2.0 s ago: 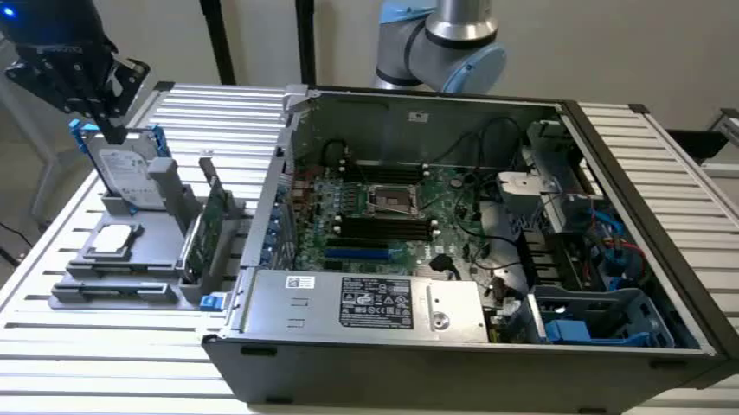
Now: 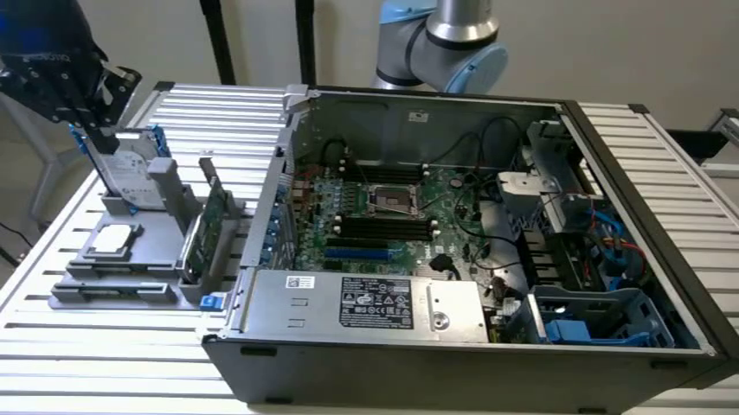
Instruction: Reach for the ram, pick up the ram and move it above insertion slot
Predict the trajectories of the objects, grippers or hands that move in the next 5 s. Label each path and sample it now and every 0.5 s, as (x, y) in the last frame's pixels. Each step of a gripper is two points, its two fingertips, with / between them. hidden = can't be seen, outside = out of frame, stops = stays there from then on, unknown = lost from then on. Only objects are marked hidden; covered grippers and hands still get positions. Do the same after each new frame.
gripper: (120, 147)/(119, 147) (109, 154)/(108, 154) (93, 158)/(92, 157) (77, 160)/(77, 160) (64, 164)/(64, 163) (58, 167)/(58, 167) stops

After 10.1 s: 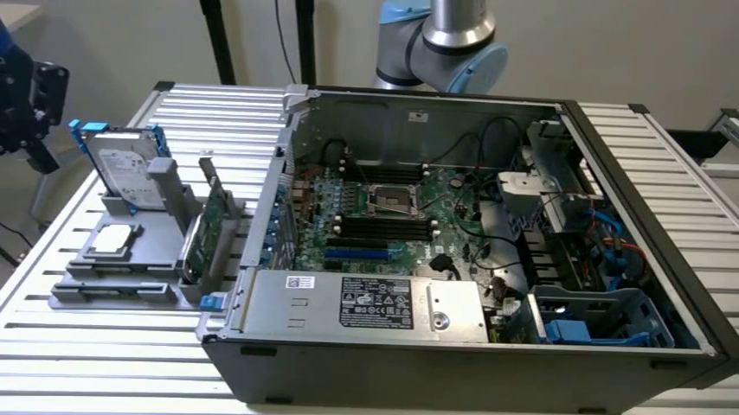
gripper: (52, 169)/(51, 169) (53, 169)/(52, 169) (53, 169)/(53, 170) (54, 170)/(54, 170) (54, 170)/(54, 170) (55, 171)/(55, 171) (56, 171)/(56, 172) (56, 171)/(56, 172) (60, 167)/(55, 177) (65, 166)/(55, 189) (68, 176)/(58, 198)

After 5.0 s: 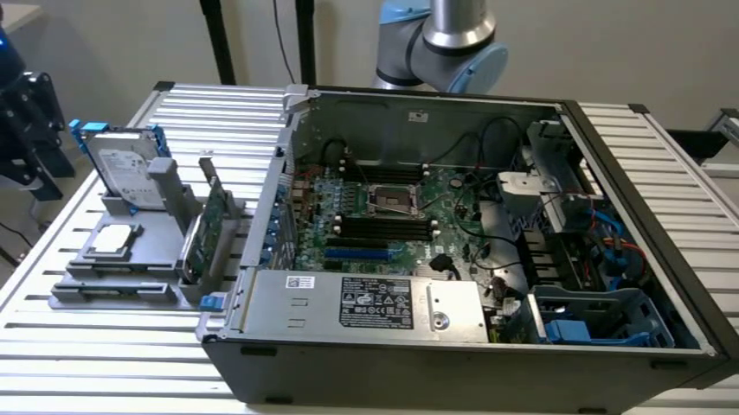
gripper: (68, 176)/(58, 198) (72, 186)/(63, 209) (76, 196)/(66, 220) (78, 207)/(68, 232) (80, 218)/(70, 242) (82, 226)/(73, 250) (86, 231)/(77, 256) (90, 236)/(81, 261) (93, 241)/(85, 266) (96, 246)/(88, 270) (100, 251)/(91, 275)

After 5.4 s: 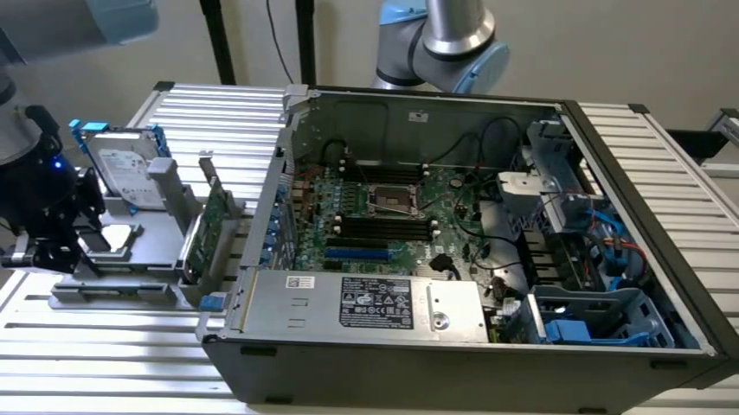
gripper: (103, 254)/(93, 279) (106, 259)/(96, 283) (110, 263)/(100, 287) (113, 267)/(103, 291) (116, 270)/(106, 293) (117, 274)/(107, 298) (118, 279)/(108, 303) stops

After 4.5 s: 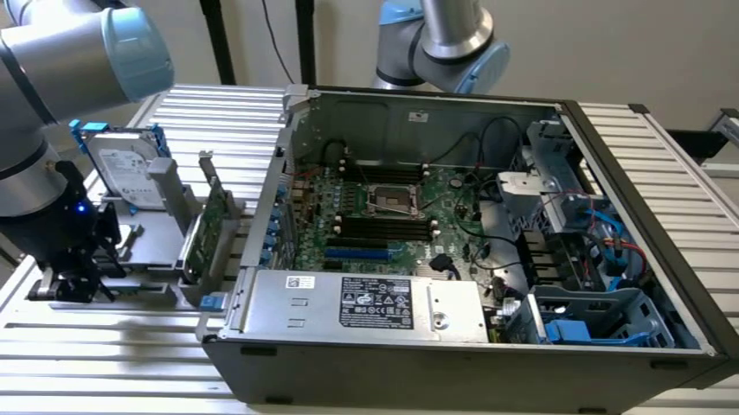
green RAM stick: (112, 290) (112, 290) (112, 290) (112, 290) (112, 290) (113, 288) (113, 287) (112, 286) (109, 282) (105, 277) (101, 273)
gripper: (116, 282)/(107, 306) (117, 281)/(108, 305) (118, 282)/(109, 306) (119, 281)/(110, 305) (119, 281)/(110, 304) (117, 289)/(114, 297) (117, 292)/(116, 294) (116, 291)/(115, 293) (115, 289)/(114, 292) (112, 286)/(111, 289) (107, 279)/(106, 282)

